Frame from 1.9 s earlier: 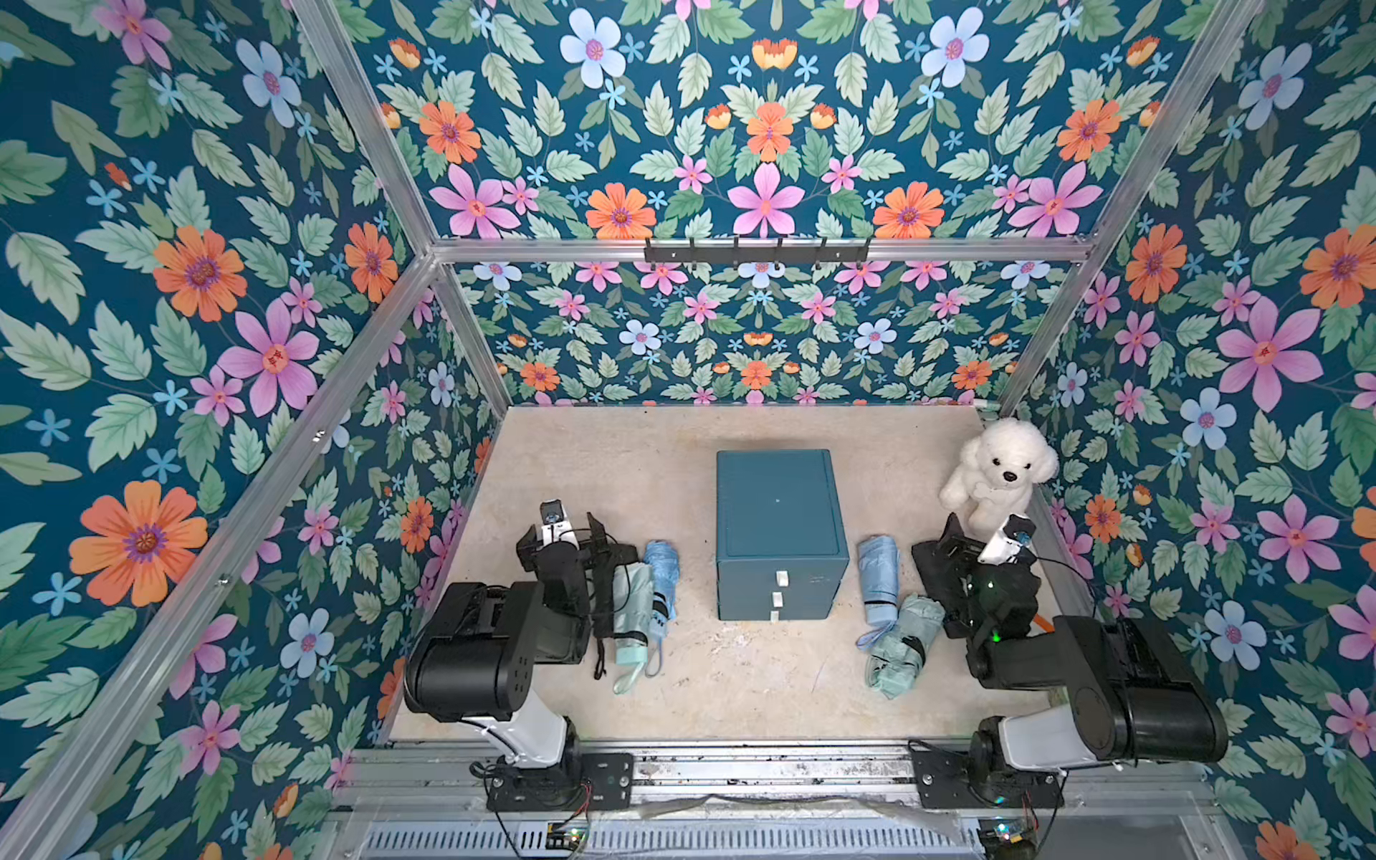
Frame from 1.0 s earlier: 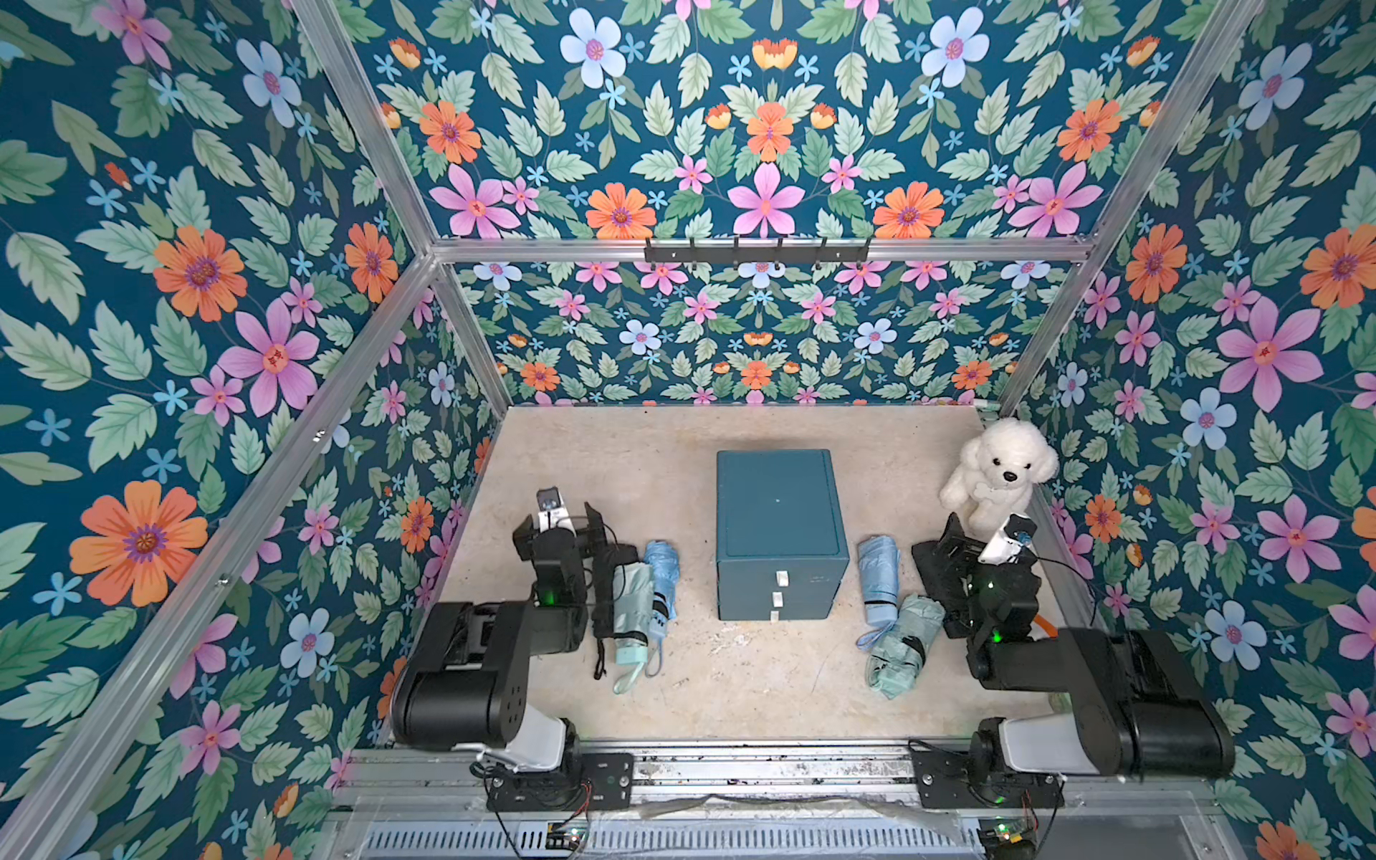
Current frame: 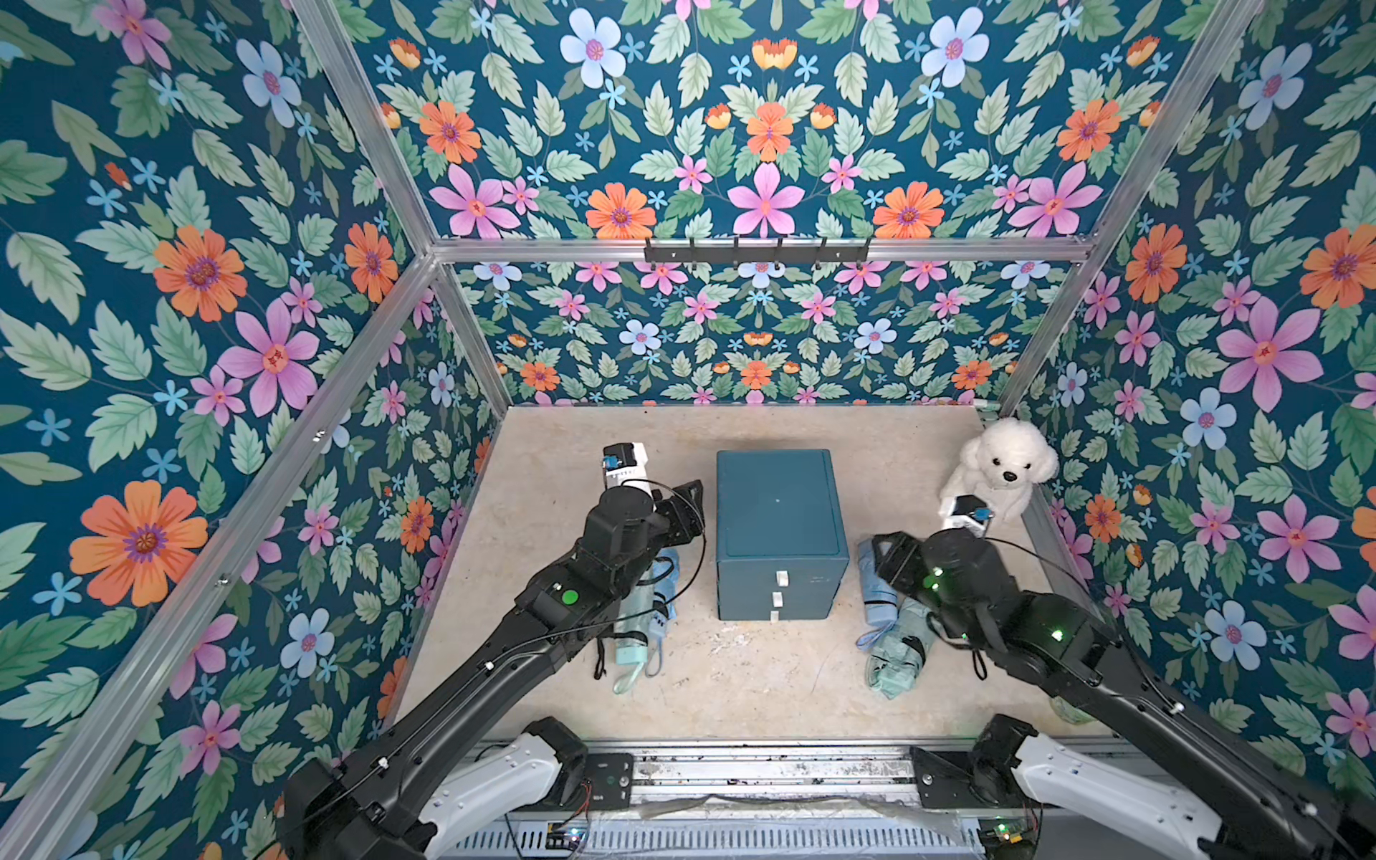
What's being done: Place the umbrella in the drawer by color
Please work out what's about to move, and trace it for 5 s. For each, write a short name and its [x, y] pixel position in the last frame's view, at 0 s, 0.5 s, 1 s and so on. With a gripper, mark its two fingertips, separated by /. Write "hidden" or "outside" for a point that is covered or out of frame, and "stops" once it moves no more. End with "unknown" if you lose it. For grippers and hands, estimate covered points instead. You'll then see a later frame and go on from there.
teal upper drawer: [780, 529] [780, 529] [780, 529] [780, 527] [777, 520] [779, 548] [781, 591] [786, 610] stops
robot's left gripper: [660, 493]/[698, 485] [703, 500]/[733, 494] [705, 511]/[736, 507] [708, 507]/[736, 504] [710, 505]/[737, 502] [709, 504]/[735, 500] [710, 501]/[735, 497] [709, 500]/[735, 496] [704, 498]/[734, 495] [698, 498]/[730, 495] [696, 512]/[726, 509]
robot's right gripper: [873, 541]/[907, 559] [758, 586]/[802, 590] [767, 573]/[792, 577] [774, 569]/[788, 572] [776, 562]/[779, 562] [778, 614]/[781, 614] [781, 679]/[784, 679] [769, 681]/[813, 676] [820, 568]/[860, 575] [897, 559]/[931, 578] [874, 576]/[899, 587]

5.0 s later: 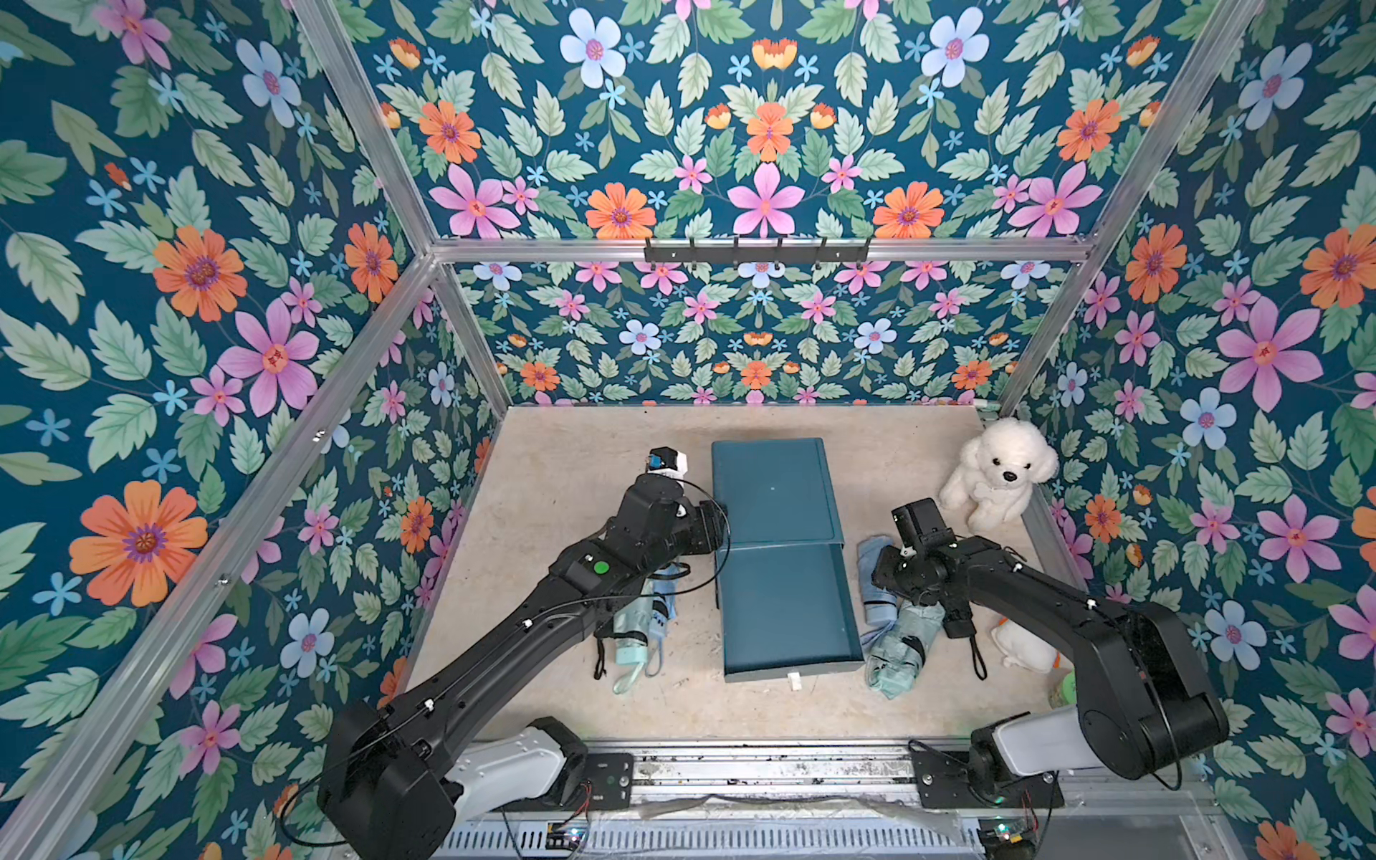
light blue folded umbrella: [879, 583] [899, 544] [860, 475] [777, 596] [762, 599] [754, 594] [747, 589] stops
robot's left gripper: [696, 512]/[726, 509] [696, 514]/[725, 511] [696, 514]/[727, 510] [698, 513]/[728, 510] [699, 512]/[729, 509] [701, 512]/[729, 510] [703, 511]/[730, 510] [704, 512]/[731, 511] [702, 513]/[731, 511] [678, 513]/[712, 508] [630, 546]/[654, 536]
robot's right gripper: [874, 576]/[899, 587] [905, 537]/[911, 540] [831, 475]/[837, 478] [783, 598]/[789, 602] [765, 594]/[771, 597] [757, 584]/[763, 587] [751, 573]/[757, 577] [747, 562]/[775, 573] [750, 582]/[763, 584] [737, 573]/[754, 572] [783, 560]/[805, 561]

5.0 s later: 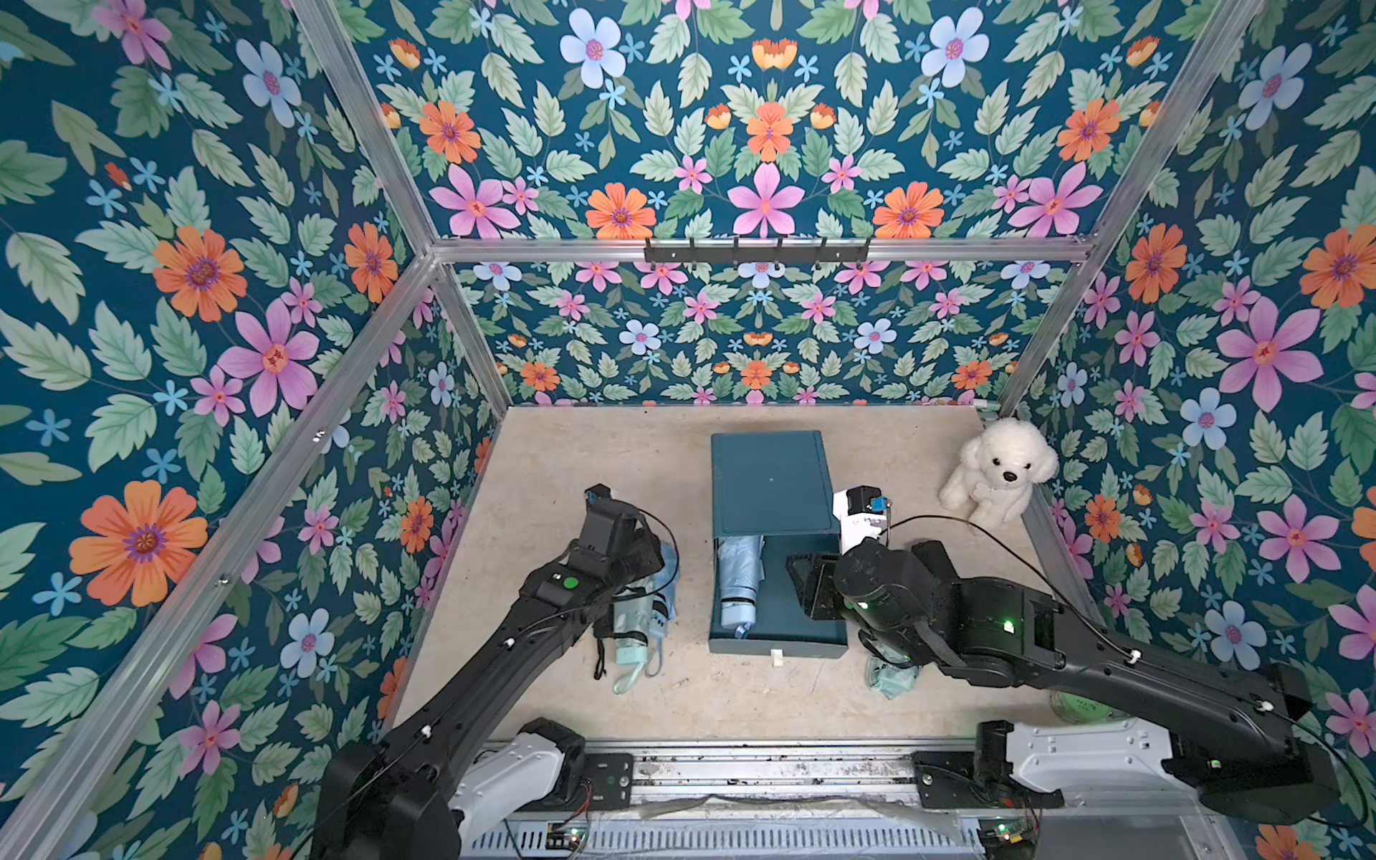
light blue folded umbrella: [658, 589] [657, 589] [643, 596] [658, 549] [680, 511] [696, 498] [702, 497] [724, 528] [762, 572] [780, 600] [783, 585]
mint green folded umbrella: [632, 617] [628, 620] [606, 628] stops
robot's left gripper: [636, 549]/[658, 540] [653, 569]/[676, 560] [638, 578]/[657, 571] [655, 561]/[657, 560] [671, 485]/[673, 485] [695, 471]/[696, 470] [695, 477]/[697, 476] [687, 482]/[704, 474] [682, 498]/[711, 486] [698, 511]/[729, 501] [700, 511]/[729, 505]
robot's right gripper: [786, 560]/[808, 561] [805, 564]/[827, 567] [808, 563]/[832, 566] [807, 557]/[832, 561] [710, 550]/[759, 541] [694, 516]/[737, 514] [707, 510]/[718, 511] [718, 516]/[722, 517] [779, 571]/[781, 573] [793, 605]/[794, 608] [793, 578]/[795, 581]

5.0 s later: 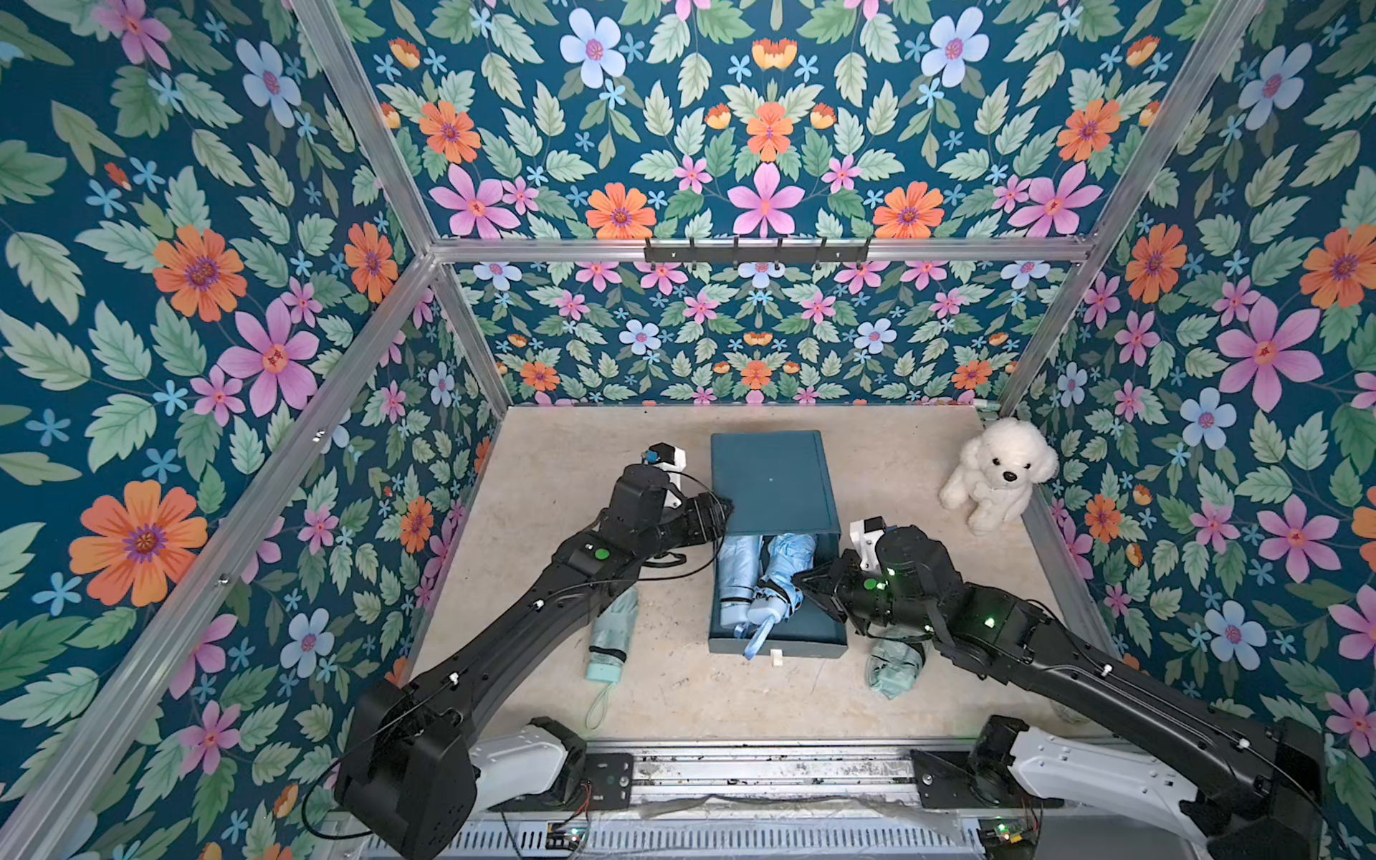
teal upper drawer: [778, 593] [783, 587] [783, 588] [785, 589] [785, 589] [785, 589] [783, 587] [779, 572] [778, 547] [776, 533] [776, 533]
light blue folded umbrella: [740, 583] [740, 583] [740, 583] [742, 585] [742, 585] [742, 585] [740, 582] [738, 568] [737, 545] [737, 531] [737, 531]
light blue folded umbrella: [783, 585] [783, 580] [785, 581] [787, 582] [787, 583] [787, 583] [786, 580] [781, 566] [778, 543] [776, 529] [776, 529]
robot's right gripper: [793, 578]/[795, 581] [792, 574]/[795, 576] [795, 567]/[821, 578] [790, 570]/[801, 572] [789, 625]/[821, 617] [776, 678]/[806, 666] [773, 654]/[799, 648] [784, 636]/[786, 636] [783, 606]/[785, 606] [779, 584]/[788, 584] [752, 561]/[767, 561]

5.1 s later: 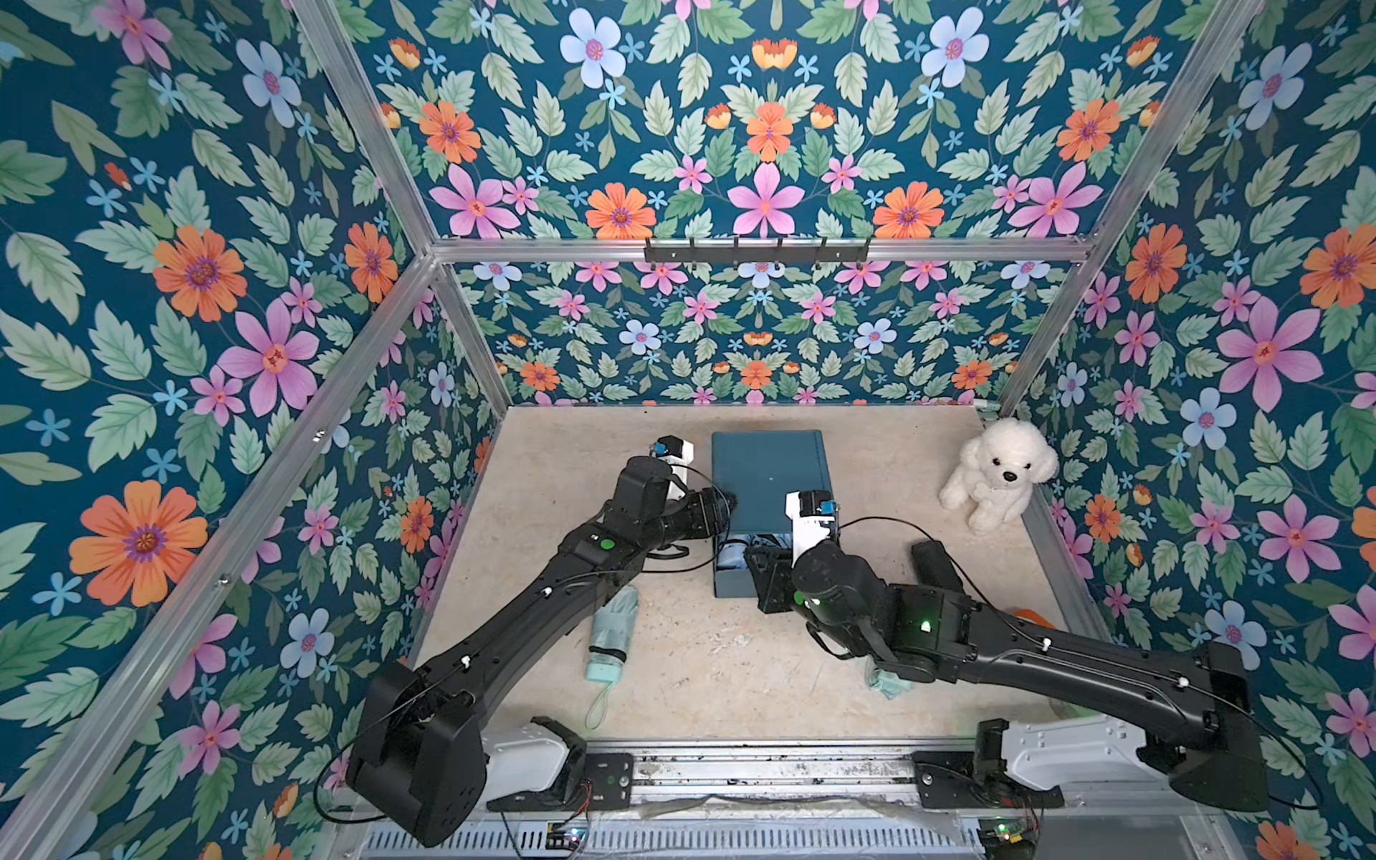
robot's right gripper: [745, 553]/[758, 552] [755, 551]/[763, 552] [789, 553]/[798, 555] [783, 611]/[810, 609] [761, 583]/[771, 583] [749, 557]/[754, 558] [771, 569]/[780, 570] [776, 605]/[808, 606] [774, 566]/[791, 568] [771, 553]/[788, 555] [807, 599]/[836, 604]

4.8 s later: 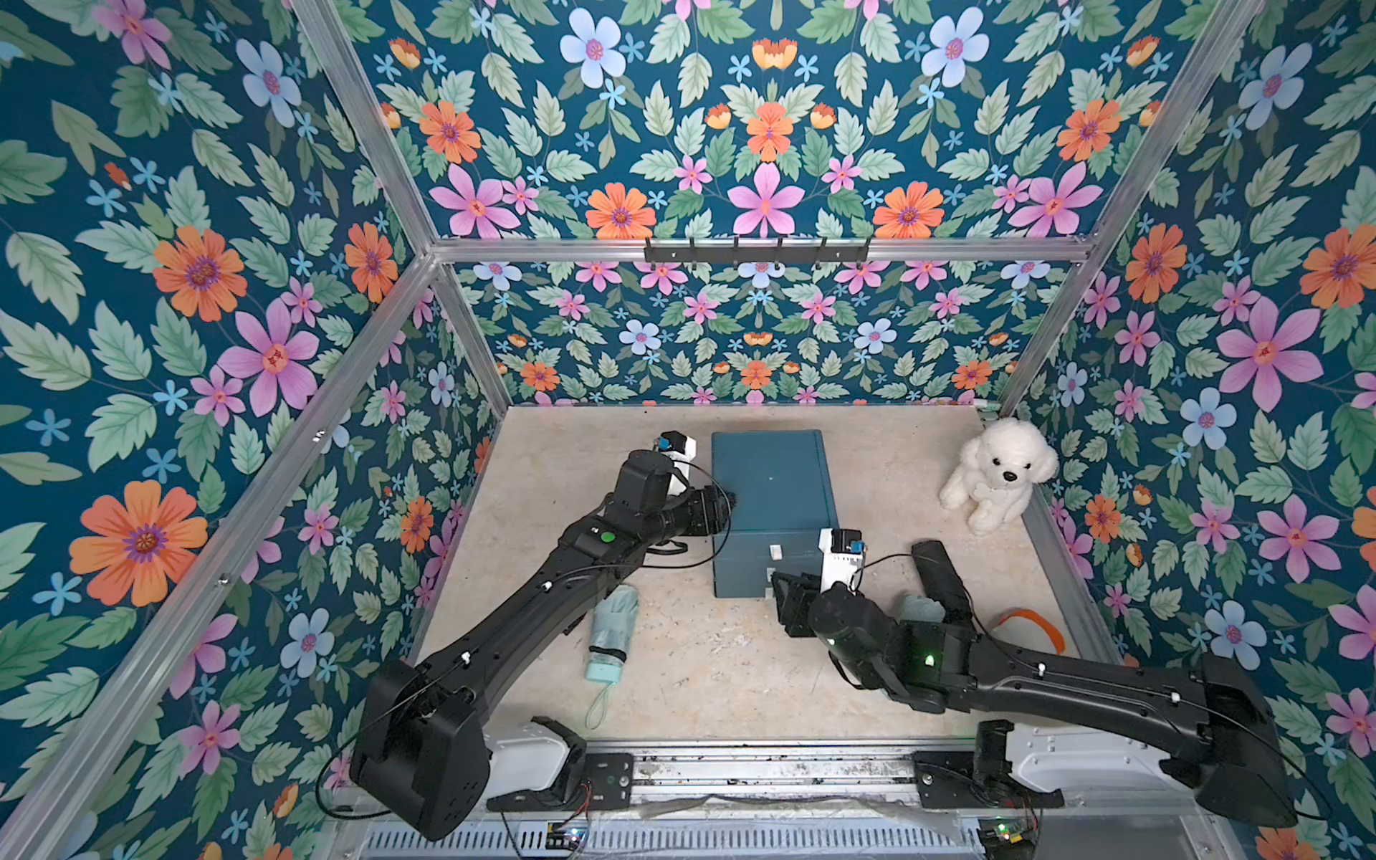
teal lower drawer: [770, 542] [770, 542] [770, 542] [770, 540] [768, 538] [771, 562] [774, 591] [776, 610] stops
robot's right gripper: [774, 575]/[802, 577] [822, 608]/[847, 615] [791, 590]/[809, 600] [762, 573]/[774, 581] [775, 569]/[781, 576] [775, 602]/[777, 603] [787, 648]/[788, 649] [787, 681]/[789, 682] [774, 699]/[799, 703] [848, 591]/[856, 594] [822, 562]/[831, 564]

